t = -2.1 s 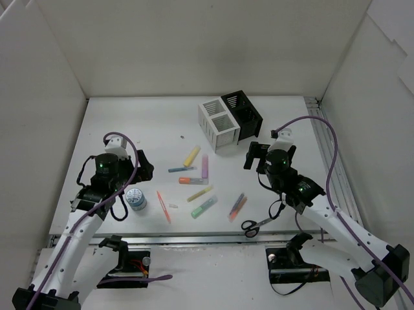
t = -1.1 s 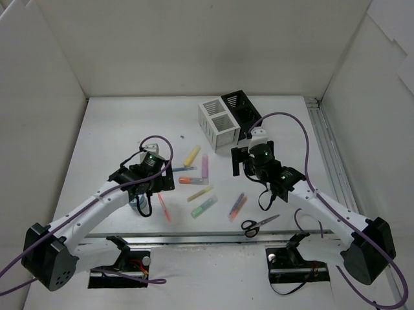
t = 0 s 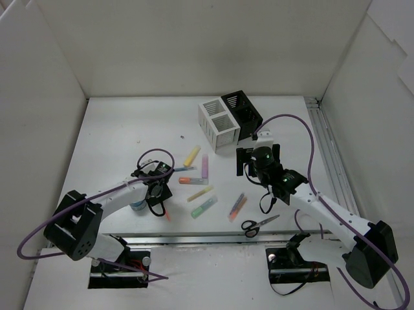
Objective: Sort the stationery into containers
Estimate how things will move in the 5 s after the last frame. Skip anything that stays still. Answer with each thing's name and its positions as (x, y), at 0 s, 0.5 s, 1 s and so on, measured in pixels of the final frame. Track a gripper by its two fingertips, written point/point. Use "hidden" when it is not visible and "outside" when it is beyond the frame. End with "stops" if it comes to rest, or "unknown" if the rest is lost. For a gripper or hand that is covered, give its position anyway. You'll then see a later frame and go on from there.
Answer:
thin orange pen: (164, 207) (166, 204) (157, 199) (149, 202) (147, 205) (145, 207) (144, 207) (144, 206) (145, 205) (158, 203) (179, 201)
robot's left gripper: (161, 201)/(166, 198) (163, 198)/(163, 198) (153, 184)/(153, 183) (147, 193)/(147, 193) (144, 197)/(145, 197) (142, 198)/(143, 198) (141, 198)/(141, 198) (142, 197)/(142, 197) (143, 196)/(143, 196) (155, 193)/(155, 193) (185, 190)/(185, 190)
robot's right gripper: (239, 163)/(262, 161) (238, 166)/(260, 163) (218, 174)/(236, 163) (180, 208)/(186, 188) (174, 216)/(177, 200) (170, 208)/(171, 202) (170, 206)/(171, 204) (172, 209)/(173, 203) (174, 208)/(174, 207) (183, 187)/(183, 186) (207, 162)/(206, 161)

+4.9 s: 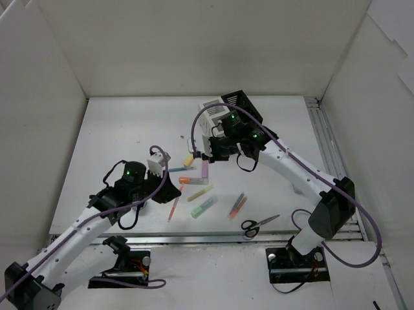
thin orange pen: (176, 203) (185, 197) (187, 200) (188, 200) (188, 200) (188, 200) (186, 202) (188, 203) (190, 204) (190, 201) hidden
robot's left gripper: (180, 192)/(180, 192) (193, 187)/(193, 187) (197, 191)/(197, 191) (196, 190)/(196, 190) (196, 189)/(196, 189) (195, 189)/(196, 189) (195, 191)/(195, 191) (198, 192)/(198, 193) (198, 194)/(198, 194) (194, 189)/(194, 189) (207, 160)/(207, 160)
robot's right gripper: (203, 158)/(203, 157) (213, 176)/(213, 175) (207, 172)/(207, 172) (208, 174)/(208, 174) (207, 175)/(206, 175) (204, 177)/(203, 177) (203, 181)/(203, 180) (203, 186)/(203, 186) (202, 189)/(202, 189) (199, 187)/(198, 187) (192, 205)/(192, 205)

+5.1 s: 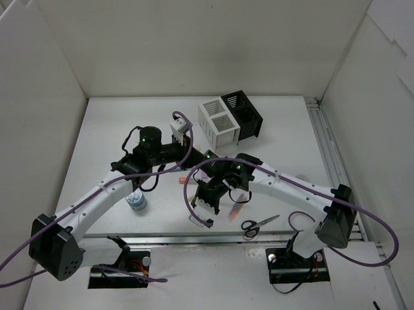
thin orange pen: hidden (255, 199) (270, 191) (282, 187) (285, 185) (283, 188) (254, 131) (220, 113) (219, 116) (223, 121) (225, 123)
clear pen cap: hidden (248, 188) (263, 179) (273, 176) hidden hidden (246, 107) (216, 102) hidden hidden hidden
pastel orange highlighter: (237, 209) (246, 214) stops
robot's left gripper: (207, 158)/(207, 158) (188, 150)/(202, 158) (154, 164)/(176, 169) (153, 170)/(174, 174) (149, 170)/(171, 174) (145, 170)/(167, 174) (144, 170)/(166, 174) (144, 170)/(167, 171) (144, 173)/(166, 174) (151, 174)/(172, 176) (158, 172)/(178, 175)
robot's right gripper: (191, 206)/(191, 206) (189, 184)/(188, 182) (222, 132)/(239, 118) (260, 163)/(279, 160) (271, 175)/(285, 174) (277, 178)/(278, 177) (251, 122)/(252, 122) (212, 100)/(212, 99) (209, 116)/(224, 108) (230, 148)/(252, 146) (247, 200)/(270, 203)

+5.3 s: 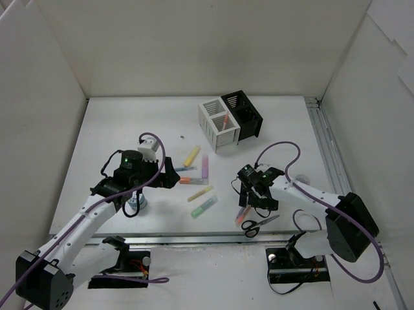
pastel orange highlighter: (245, 213) (245, 213) (240, 211) (233, 195) hidden hidden hidden hidden hidden hidden hidden
robot's left gripper: (159, 174)/(179, 177) (157, 175)/(177, 178) (156, 177)/(177, 180) (153, 177)/(174, 179) (154, 178)/(174, 180) (154, 176)/(175, 178) (154, 173)/(175, 176) (154, 171)/(175, 174) (149, 169)/(171, 172) (146, 169)/(168, 171) (144, 169)/(166, 170)
robot's right gripper: (246, 207)/(266, 210) (241, 210)/(250, 211) (239, 208)/(244, 209) (224, 191)/(237, 190) (230, 206)/(238, 204) (234, 206)/(237, 205) (237, 205)/(240, 203) (236, 174)/(239, 172) (244, 124)/(245, 120) (248, 114)/(247, 110) (240, 116)/(238, 112)

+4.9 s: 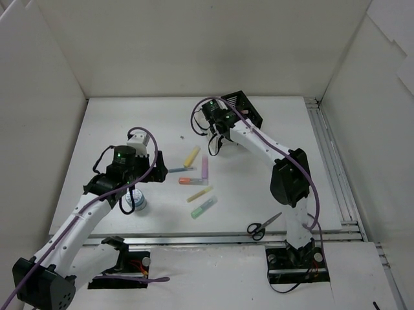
robot's left gripper: (144, 168)/(166, 170) (144, 170)/(166, 172) (146, 171)/(167, 173) (149, 170)/(170, 172) (144, 175)/(165, 175) (145, 183)/(165, 181) (150, 184)/(170, 184) (150, 184)/(171, 184) (149, 183)/(169, 183) (147, 182)/(168, 182) (154, 170)/(175, 174)
robot's right gripper: (242, 115)/(241, 111) (236, 118)/(234, 114) (235, 122)/(227, 102) (225, 122)/(243, 103) (201, 170)/(223, 165) (188, 191)/(209, 190) (188, 194)/(203, 194) (197, 187)/(207, 188) (207, 184)/(209, 184) (215, 169)/(216, 169) (223, 124)/(224, 124)

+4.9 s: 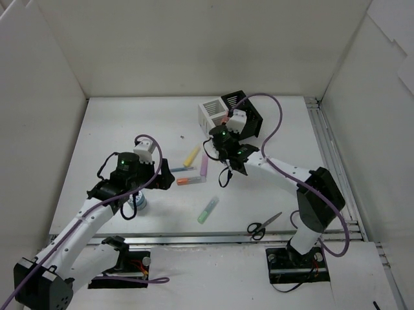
blue pen: (182, 169) (182, 169) (182, 169) (182, 169) (182, 169) (182, 169) (182, 169) (182, 169) (182, 168) (183, 157) (199, 109)
robot's left gripper: (153, 175)/(173, 177) (156, 166)/(175, 171) (162, 162)/(179, 169) (163, 142)/(180, 153) (180, 90)/(191, 112) (180, 156)/(184, 174) (178, 162)/(183, 175) (177, 168)/(180, 174) (180, 171)/(180, 172) (180, 161)/(180, 161) (198, 115)/(198, 115)
robot's right gripper: (221, 138)/(222, 138) (223, 100)/(224, 100) (217, 105)/(220, 104) (218, 113)/(239, 109) (246, 130)/(269, 131) (266, 142)/(290, 146) (271, 144)/(296, 149) (273, 144)/(298, 149) (277, 143)/(302, 149) (269, 142)/(294, 146) (257, 144)/(281, 146)

